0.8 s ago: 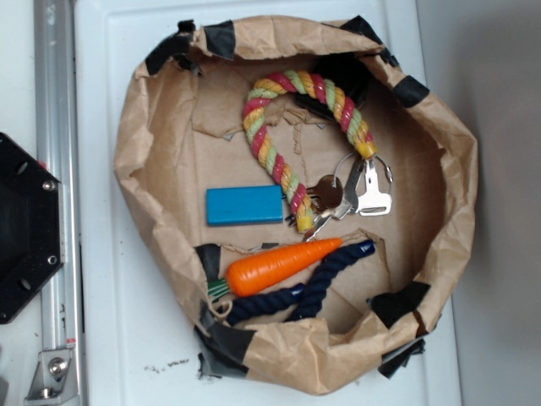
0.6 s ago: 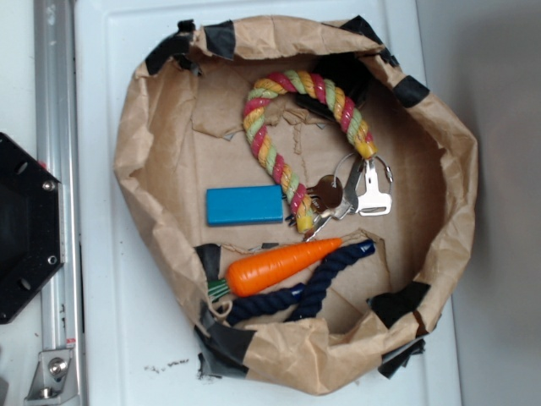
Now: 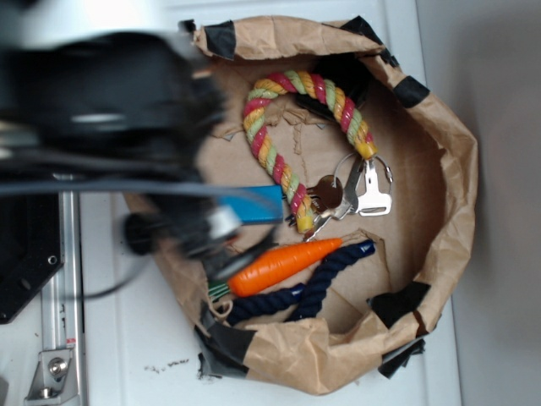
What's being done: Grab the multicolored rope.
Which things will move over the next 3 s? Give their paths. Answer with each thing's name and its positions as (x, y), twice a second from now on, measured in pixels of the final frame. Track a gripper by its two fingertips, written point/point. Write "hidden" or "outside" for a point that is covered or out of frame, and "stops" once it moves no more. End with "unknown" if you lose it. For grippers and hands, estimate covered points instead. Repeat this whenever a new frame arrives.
multicolored rope: (299, 138) (299, 138) (299, 138) (299, 138) (302, 137) (307, 137) (313, 138)
robot's right gripper: (136, 140)/(186, 241) (179, 137)/(240, 224) (236, 130)/(296, 190) (253, 127)/(315, 169) (255, 100)/(318, 137) (256, 108)/(306, 137) (254, 124)/(290, 147)

